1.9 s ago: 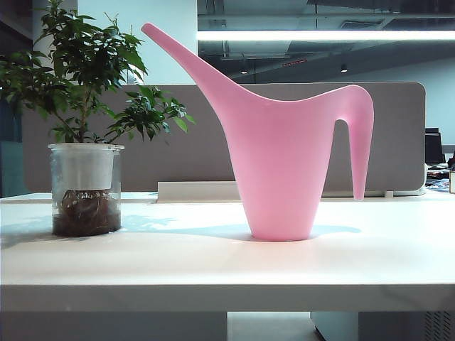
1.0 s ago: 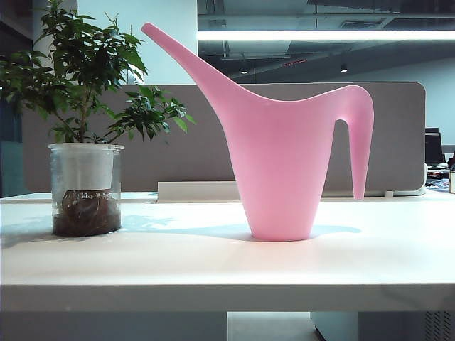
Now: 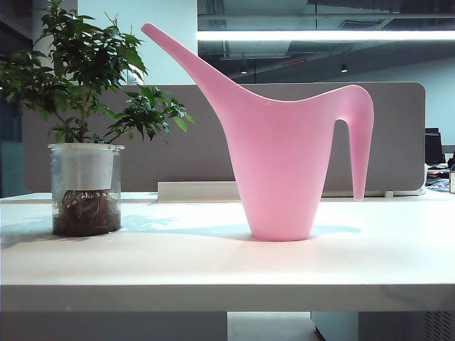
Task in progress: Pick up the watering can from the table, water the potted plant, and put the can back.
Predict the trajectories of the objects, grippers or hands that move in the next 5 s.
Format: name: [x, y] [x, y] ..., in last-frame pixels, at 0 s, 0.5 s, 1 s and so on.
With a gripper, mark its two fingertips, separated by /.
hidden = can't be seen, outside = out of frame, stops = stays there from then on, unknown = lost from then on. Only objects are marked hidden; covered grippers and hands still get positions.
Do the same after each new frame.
robot's right gripper: outside outside outside outside outside outside [412, 101]/[434, 99] [346, 132]/[375, 130] [337, 135]/[365, 132] [341, 127]/[367, 125] [328, 137]/[348, 136]

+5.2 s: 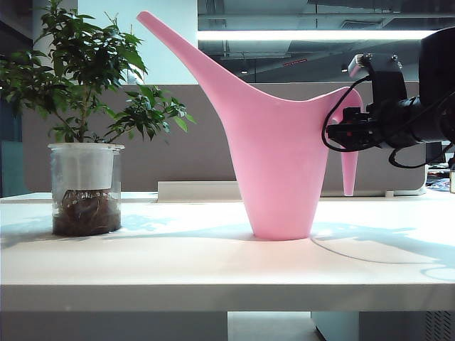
pink watering can: [272, 141] [274, 77] [262, 20] [258, 54] [259, 48] [258, 43] [253, 40] [240, 39] [248, 82] [259, 119] [259, 139]
robot's right gripper: [331, 135]/[342, 134] [341, 34]/[353, 33] outside outside outside outside outside [297, 12]/[309, 7] [314, 80]/[327, 79] [332, 110]/[346, 109] [328, 130]/[341, 130]

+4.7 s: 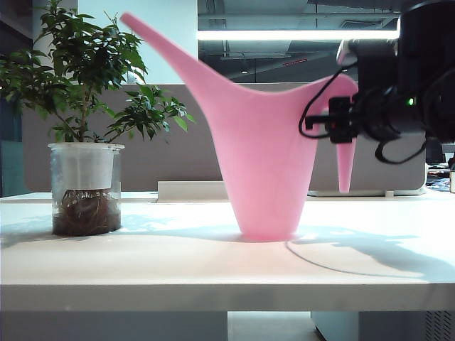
pink watering can: [259, 136] [259, 141] [258, 144] stops
robot's right gripper: [329, 125]/[343, 124] [328, 132]/[343, 131] [316, 134]/[358, 133] [397, 88]/[399, 88] [414, 109]/[414, 109] [415, 135]/[415, 135] [415, 136]/[416, 136] [416, 141]/[416, 141] [432, 90]/[432, 90] outside outside

